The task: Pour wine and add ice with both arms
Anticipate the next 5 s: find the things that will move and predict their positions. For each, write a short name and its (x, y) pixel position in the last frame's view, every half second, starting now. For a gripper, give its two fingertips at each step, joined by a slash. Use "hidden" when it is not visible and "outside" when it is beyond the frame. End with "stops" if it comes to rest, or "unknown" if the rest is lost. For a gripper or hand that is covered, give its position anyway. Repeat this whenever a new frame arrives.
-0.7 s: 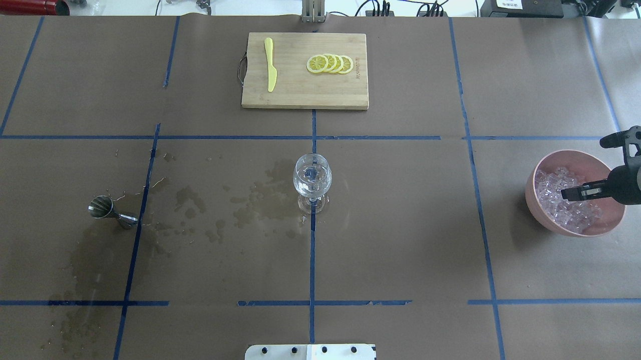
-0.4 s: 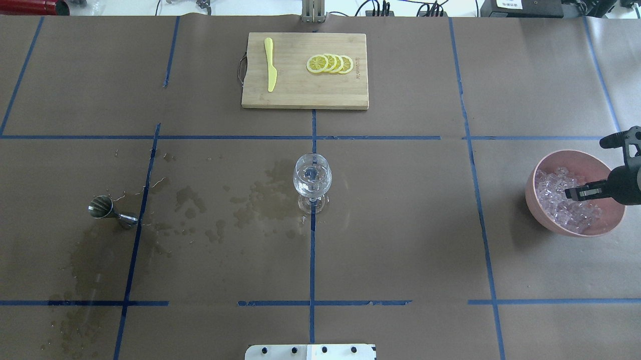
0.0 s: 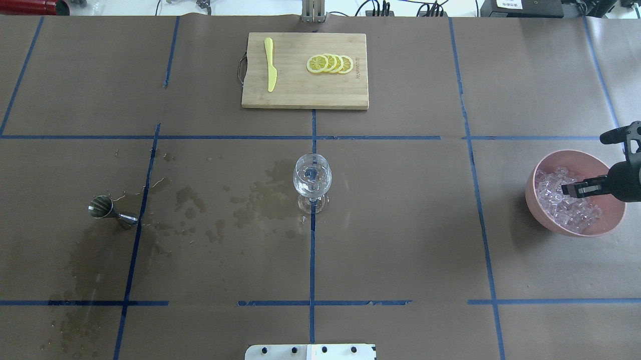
clear ice cube: (562, 190) (547, 171) (511, 150) (432, 145) (375, 155) (351, 163) (327, 171) (312, 176) stops
robot's right gripper: (565, 194)/(575, 192) (558, 178)/(569, 175) (515, 149)/(526, 147) (422, 138)/(435, 138) (364, 156)/(377, 156) (316, 152)/(330, 152) (300, 152)/(314, 152) (299, 162)/(318, 162) (299, 164)/(324, 164) (303, 148)/(351, 148) (383, 123)/(428, 116)

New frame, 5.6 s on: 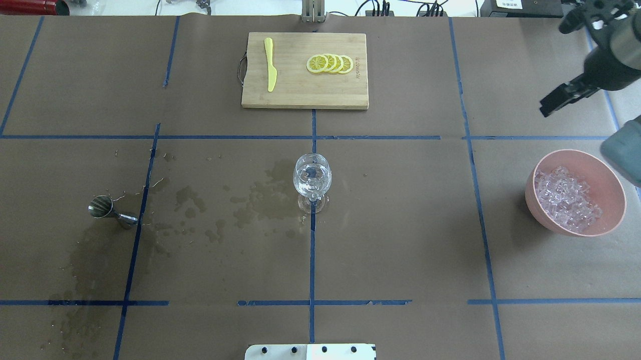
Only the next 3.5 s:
robot's right gripper: (541, 117)/(580, 100) outside outside outside stops

